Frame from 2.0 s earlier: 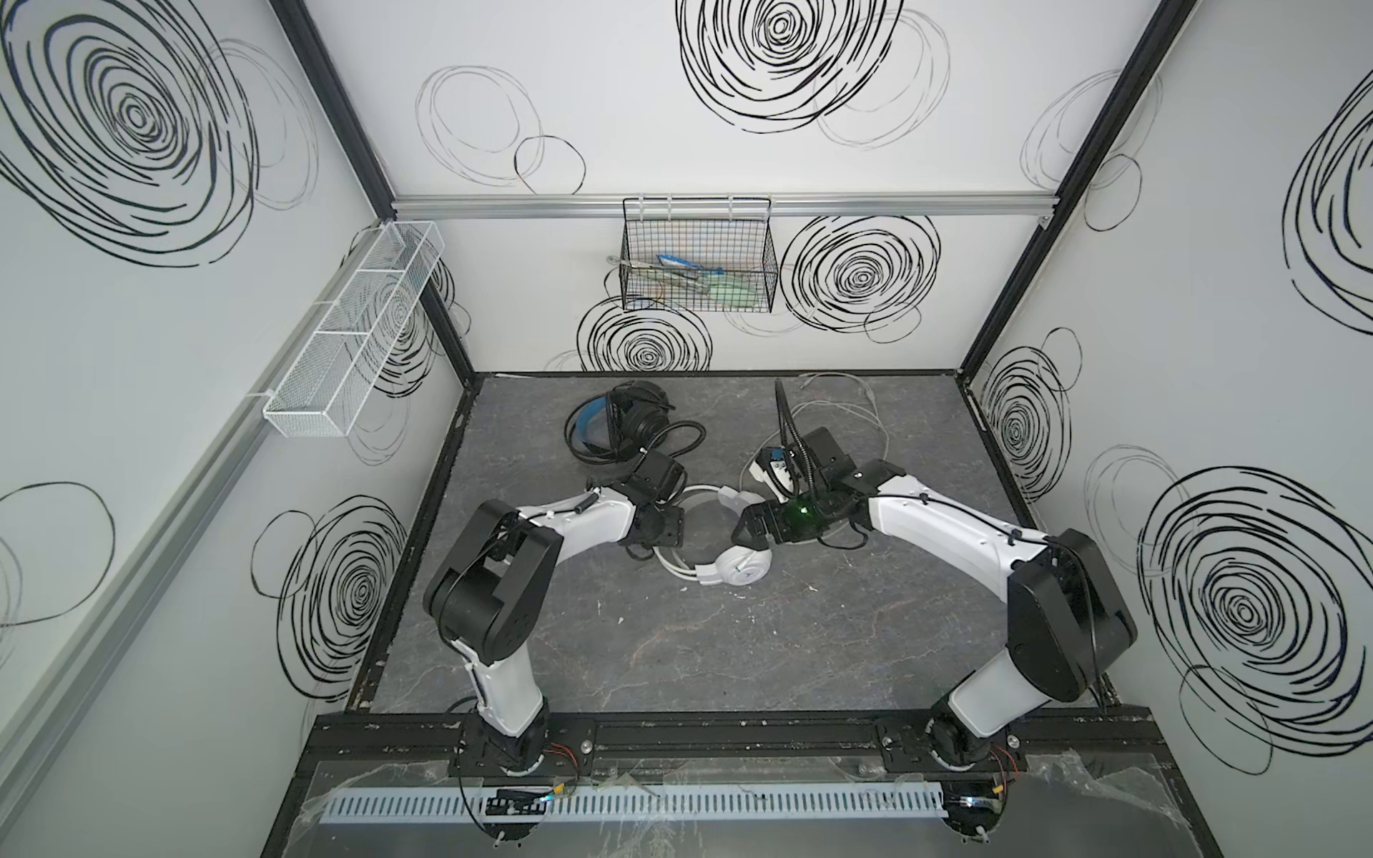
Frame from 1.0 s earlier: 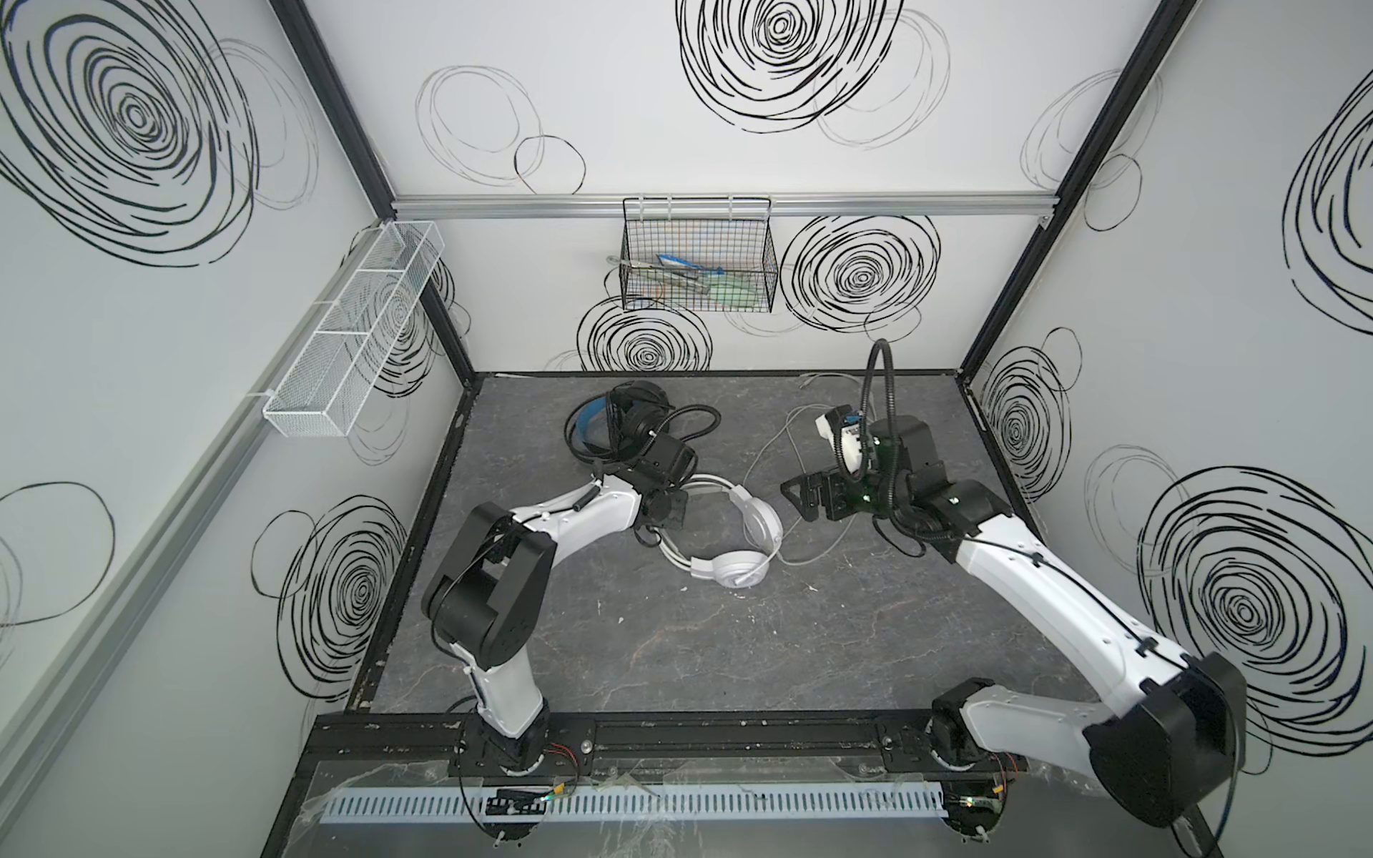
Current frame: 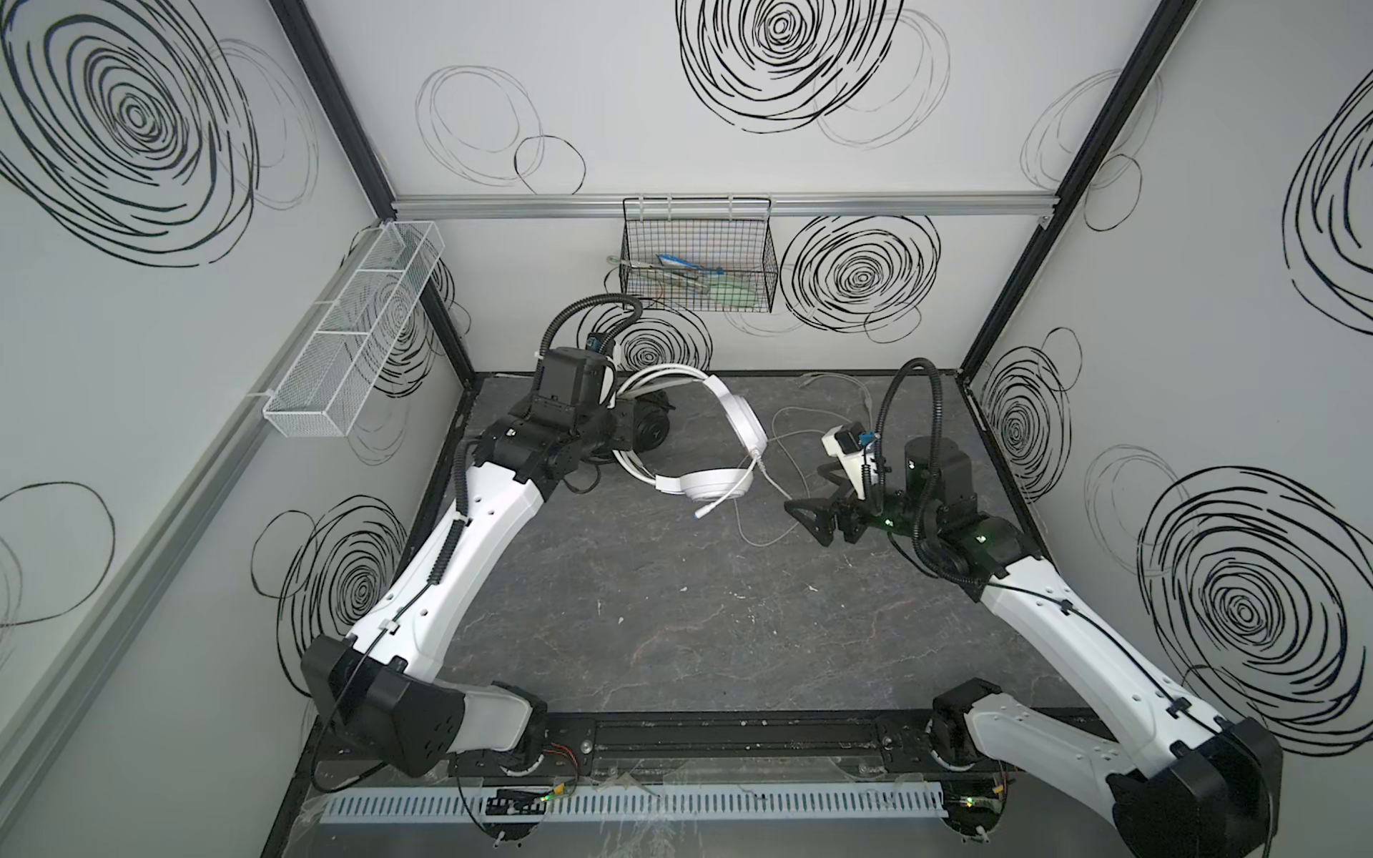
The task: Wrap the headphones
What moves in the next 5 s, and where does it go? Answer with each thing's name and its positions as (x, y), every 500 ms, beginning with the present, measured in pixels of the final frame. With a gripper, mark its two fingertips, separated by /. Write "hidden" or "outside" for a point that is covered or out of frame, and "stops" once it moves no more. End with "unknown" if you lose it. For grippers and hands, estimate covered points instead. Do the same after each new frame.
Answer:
white wired headphones: (699, 435) (701, 432) (709, 409) (700, 401) (690, 426) (721, 489) (754, 546) (776, 568) (783, 562) (796, 530) (804, 496)
robot's left gripper: (623, 411)/(624, 411) (625, 408)/(627, 408) (634, 392)/(636, 392) (626, 383)/(627, 383) (606, 417)/(608, 417) (656, 452)/(658, 453) (714, 489)/(715, 490) (726, 493)/(727, 494) (734, 481)/(735, 482) (740, 446)/(742, 447) (735, 413)/(736, 414)
robot's right gripper: (785, 507)/(817, 472) (774, 505)/(795, 482) (783, 511)/(799, 496) (803, 505)/(806, 503) (837, 435)/(839, 434) (783, 423)/(787, 416) (772, 422)/(780, 410) (791, 417)/(802, 405) (801, 413)/(815, 403) (797, 415)/(812, 405) (811, 407)/(823, 402)

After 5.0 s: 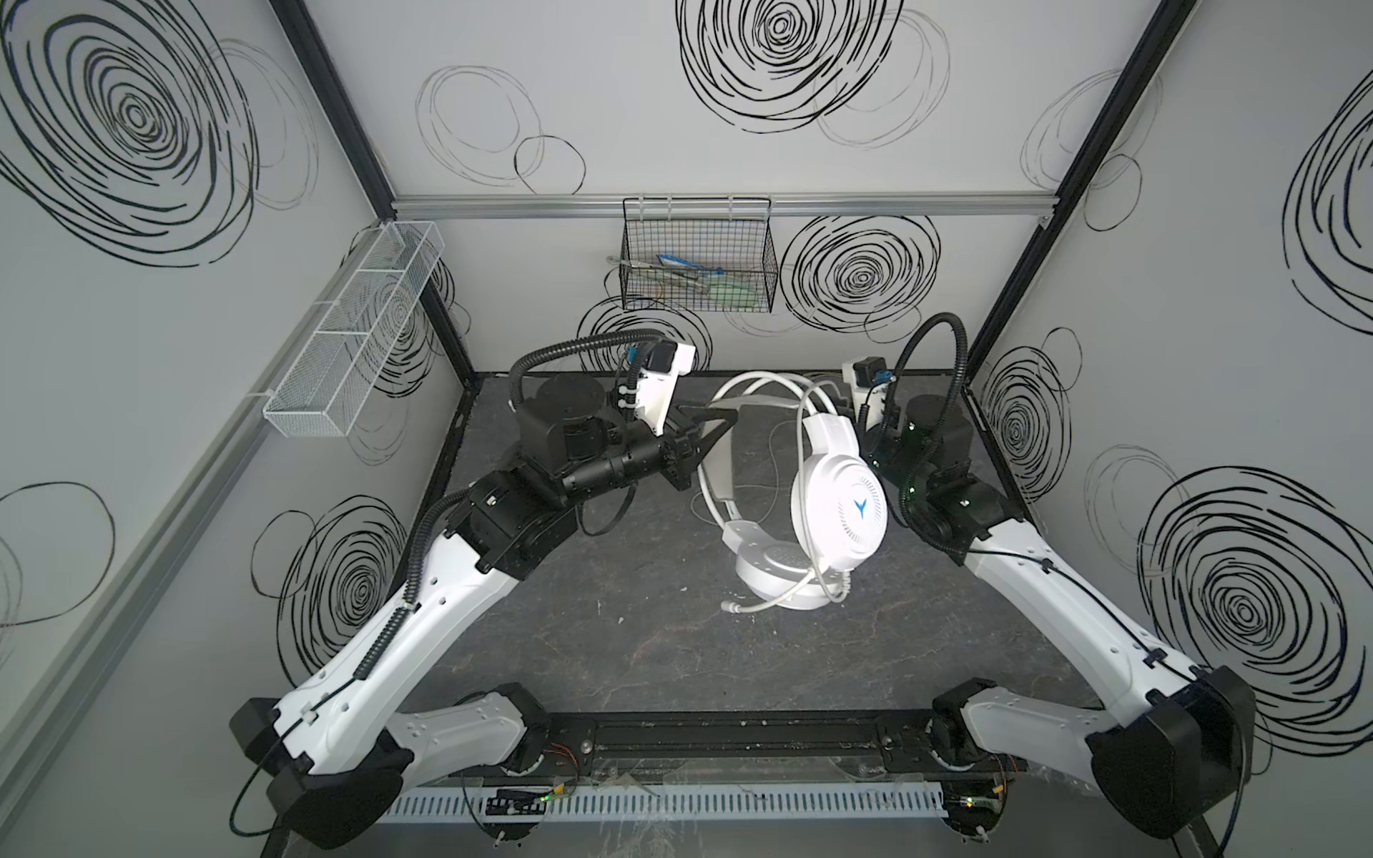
white wired headphones: (802, 498) (828, 465) (840, 399) (824, 351) (749, 286) (706, 273) (693, 355) (695, 429) (691, 463) (727, 504) (737, 504)
robot's left gripper: (735, 415)/(736, 416) (751, 384)/(753, 385) (751, 335)/(752, 335) (748, 309)/(750, 309) (664, 279)/(665, 279) (625, 299)/(626, 298) (599, 360)/(601, 360) (617, 397)/(619, 398) (622, 416)/(624, 417) (660, 443)/(661, 444) (669, 444)/(671, 445)
robot's right gripper: (811, 406)/(823, 401) (794, 409)/(811, 400) (774, 429)/(790, 420) (760, 440)/(771, 434) (748, 453)/(749, 452) (717, 504)/(718, 503) (702, 522)/(703, 520) (736, 468)/(738, 465) (760, 441)/(763, 434) (793, 392)/(799, 385) (843, 362)/(854, 357)

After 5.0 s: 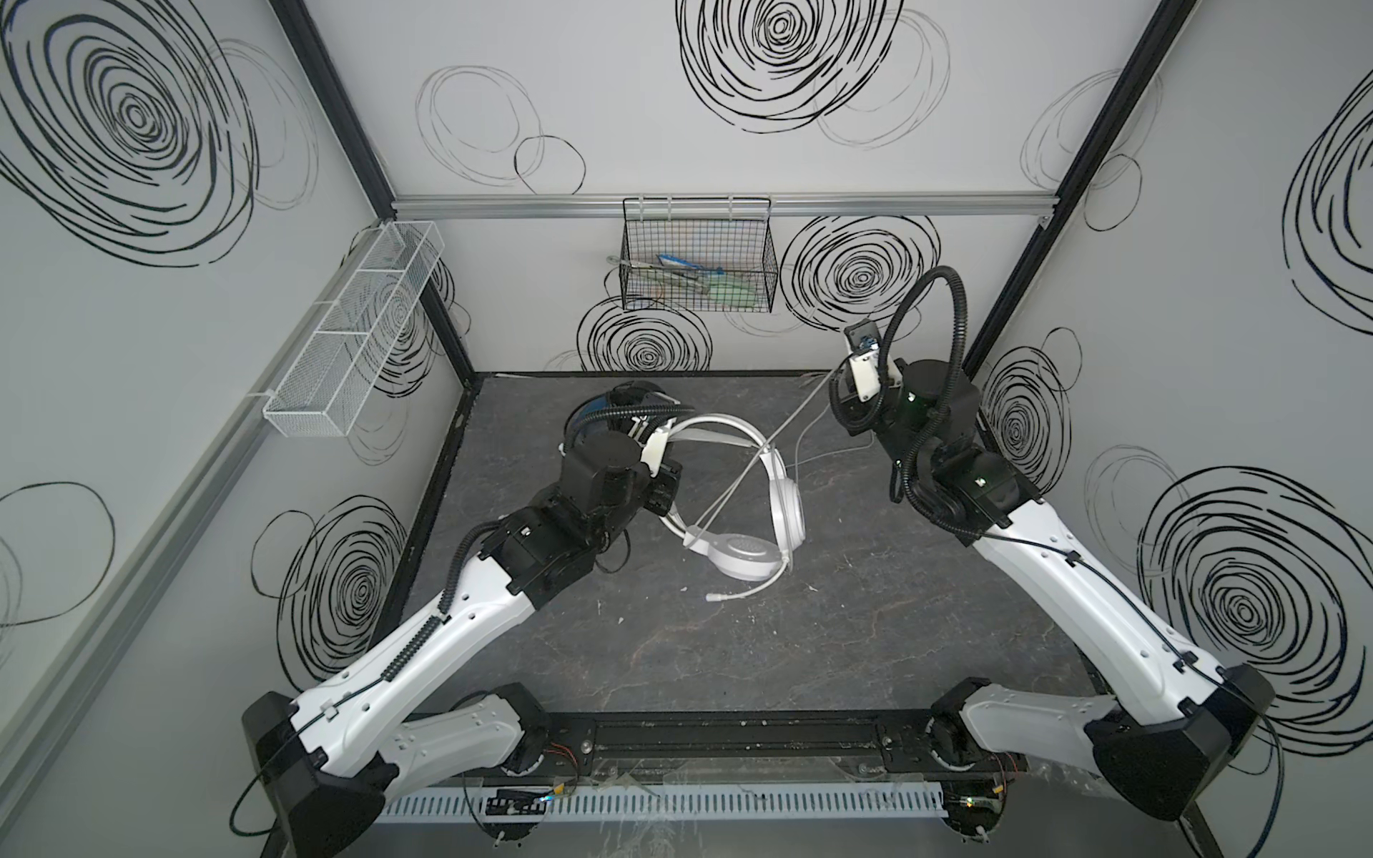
white wired headphones: (738, 504) (762, 483) (768, 400) (774, 318) (745, 291) (702, 352) (703, 385) (705, 419) (711, 455) (739, 478) (766, 436)
robot's left gripper: (669, 443)/(671, 444) (683, 420)/(685, 420) (697, 351)/(699, 351) (680, 295)/(682, 295) (649, 289)/(650, 288) (614, 347)/(616, 346) (602, 372)/(604, 371) (612, 393)/(614, 393) (639, 410)/(641, 410) (659, 422)/(660, 423) (693, 372)/(695, 373)
robot's right gripper: (846, 361)/(857, 357) (837, 382)/(846, 379) (786, 411)/(792, 409) (748, 451)/(749, 450) (717, 492)/(718, 490) (690, 525)/(692, 522) (696, 505)/(698, 503) (702, 461)/(703, 459) (770, 391)/(776, 383) (835, 348)/(846, 342) (820, 385)/(830, 381)

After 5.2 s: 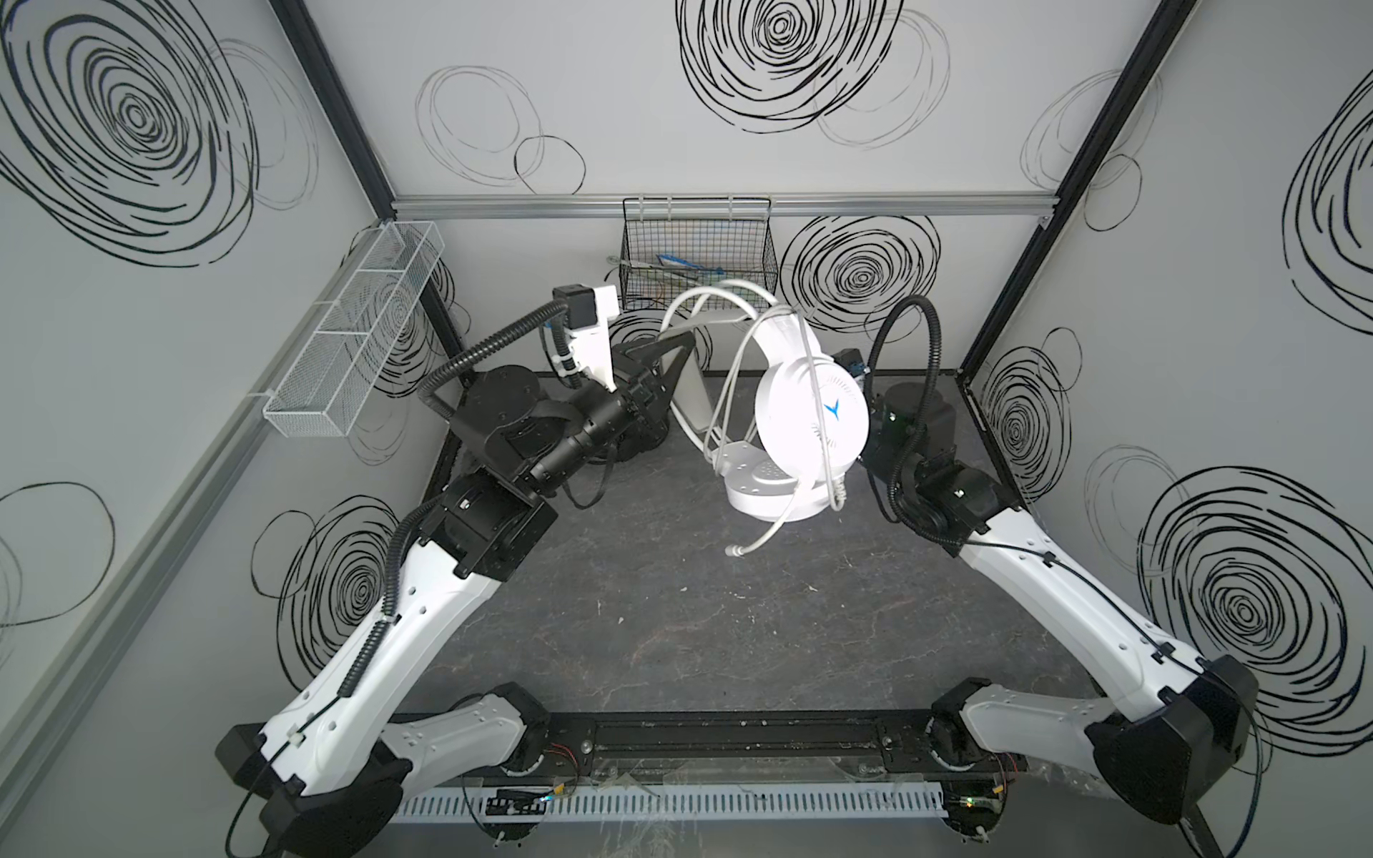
white wired headphones: (777, 405) (781, 350) (778, 338) (775, 331) (772, 328) (763, 323) (735, 308) (682, 292) (654, 325) (667, 379) (702, 443)
robot's left gripper: (689, 336)/(691, 337) (691, 294)/(693, 294) (681, 284)/(683, 284) (680, 281)/(681, 282) (674, 282)/(676, 282) (670, 282)/(672, 282) (638, 282)/(640, 282) (597, 293)/(599, 293) (575, 339)/(577, 338) (577, 383)/(579, 382) (628, 413)/(630, 414)
robot's right gripper: (802, 400)/(811, 395) (768, 412)/(786, 399) (771, 453)/(796, 422) (759, 503)/(780, 470) (770, 530)/(788, 496) (741, 553)/(757, 524) (738, 556)/(741, 549) (746, 560)/(747, 558) (708, 596)/(709, 593) (692, 528)/(692, 524) (746, 429)/(747, 427)

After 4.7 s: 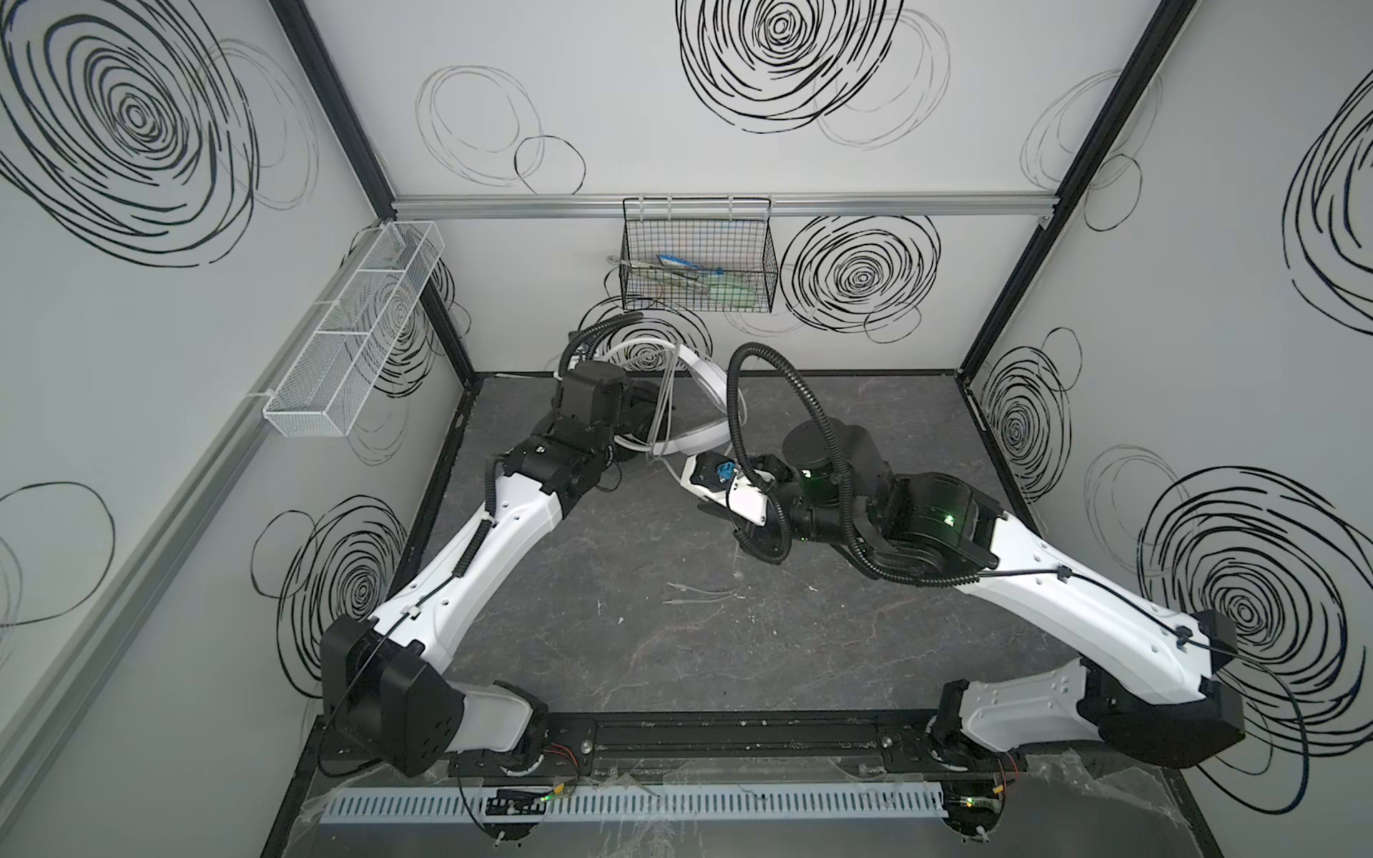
white wired headphones: (676, 397) (711, 456) (716, 450) (697, 447) (713, 469) (736, 469) (752, 494) (773, 474) (781, 440) (781, 418) (779, 402)
robot's left gripper: (593, 388)/(595, 388) (640, 426)/(643, 426) (635, 419)/(637, 419) (611, 425)/(613, 425) (642, 438)/(644, 438) (661, 422)/(662, 422) (684, 438)/(685, 439) (704, 416)/(705, 416) (701, 372)/(703, 373) (699, 357)/(701, 358) (694, 345)/(696, 345)
robot's right gripper: (702, 504)/(703, 501) (773, 393)/(775, 391) (797, 366)/(799, 364) (789, 407)/(792, 405) (776, 390)/(782, 383) (822, 350)/(831, 344) (827, 348)/(836, 343) (807, 383)/(821, 374) (779, 400)/(793, 390) (762, 434)/(775, 423) (756, 452)/(773, 436)

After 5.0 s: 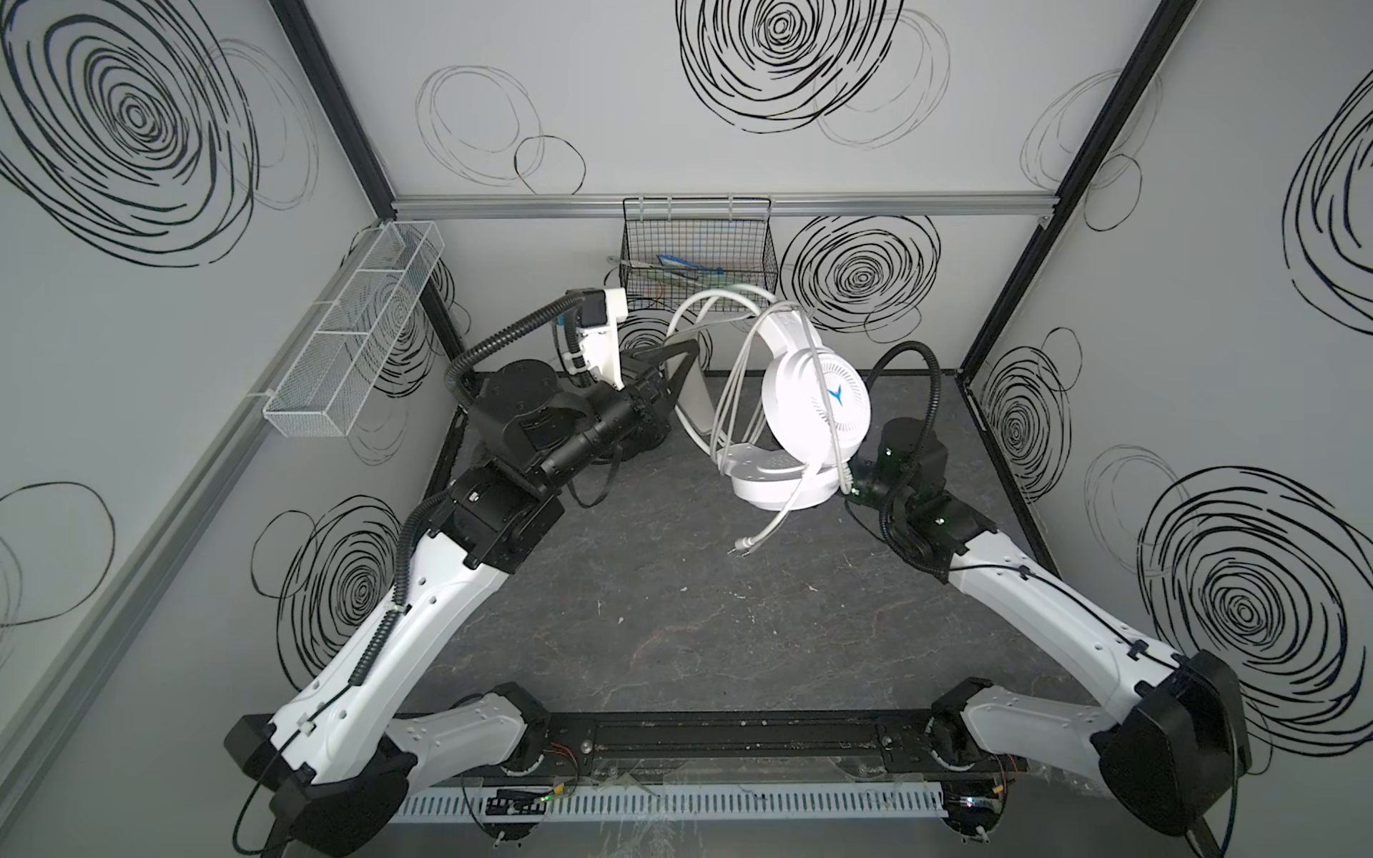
white wired headphones: (779, 401) (777, 393) (770, 382) (756, 364) (744, 350) (744, 350) (744, 350) (740, 342) (729, 330) (701, 328) (678, 360)
robot's left gripper: (694, 344)/(696, 345) (689, 340)/(691, 340) (682, 334)/(684, 335) (670, 329)/(672, 329) (659, 324)/(661, 323) (660, 324)/(661, 323) (660, 324)/(662, 324) (661, 324)/(662, 324) (646, 318)/(647, 317) (623, 332)/(624, 331) (604, 364)/(606, 363)
robot's right gripper: (756, 454)/(772, 438) (755, 479)/(770, 466) (758, 487)/(768, 477) (756, 494)/(762, 488) (754, 499)/(764, 489) (740, 506)/(757, 488) (734, 507)/(742, 498) (727, 493)/(732, 488) (734, 504)/(735, 503) (714, 556)/(715, 554) (687, 564)/(687, 562)

